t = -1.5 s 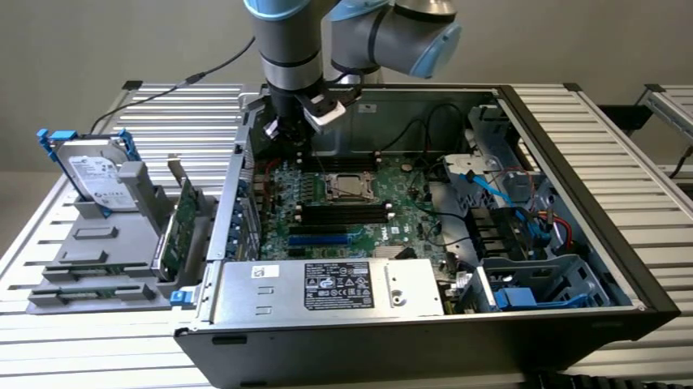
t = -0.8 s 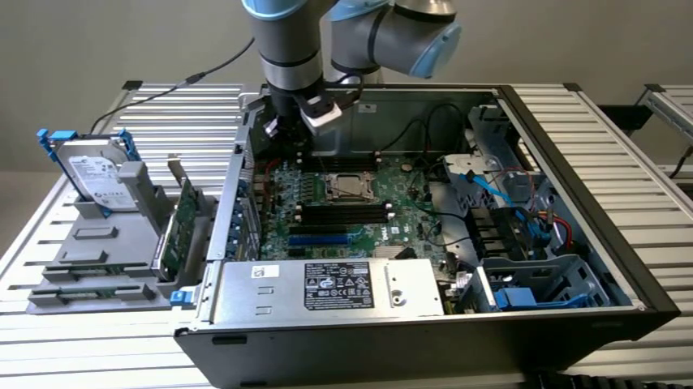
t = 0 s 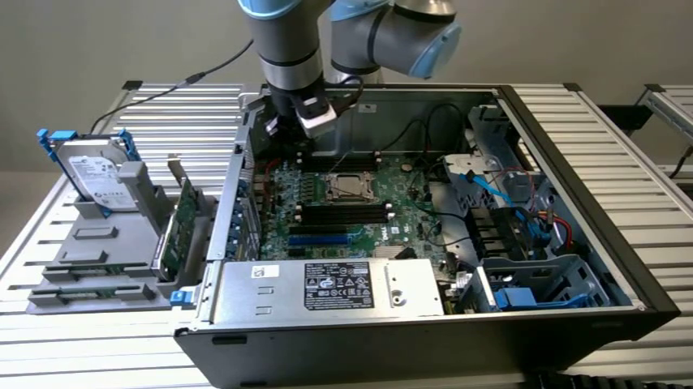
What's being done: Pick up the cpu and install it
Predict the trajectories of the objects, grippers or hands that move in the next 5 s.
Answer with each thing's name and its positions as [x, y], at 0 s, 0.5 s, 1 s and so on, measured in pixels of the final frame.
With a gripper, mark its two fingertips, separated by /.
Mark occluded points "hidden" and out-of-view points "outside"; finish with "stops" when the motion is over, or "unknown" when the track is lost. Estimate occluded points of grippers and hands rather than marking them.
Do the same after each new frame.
gripper: [312, 149]/[312, 149] [314, 150]/[315, 150] [317, 152]/[317, 152] [318, 155]/[318, 155] [318, 158]/[319, 158] [319, 158]/[319, 158] [319, 157]/[319, 157] [320, 157]/[320, 157] [322, 158]/[322, 158] stops

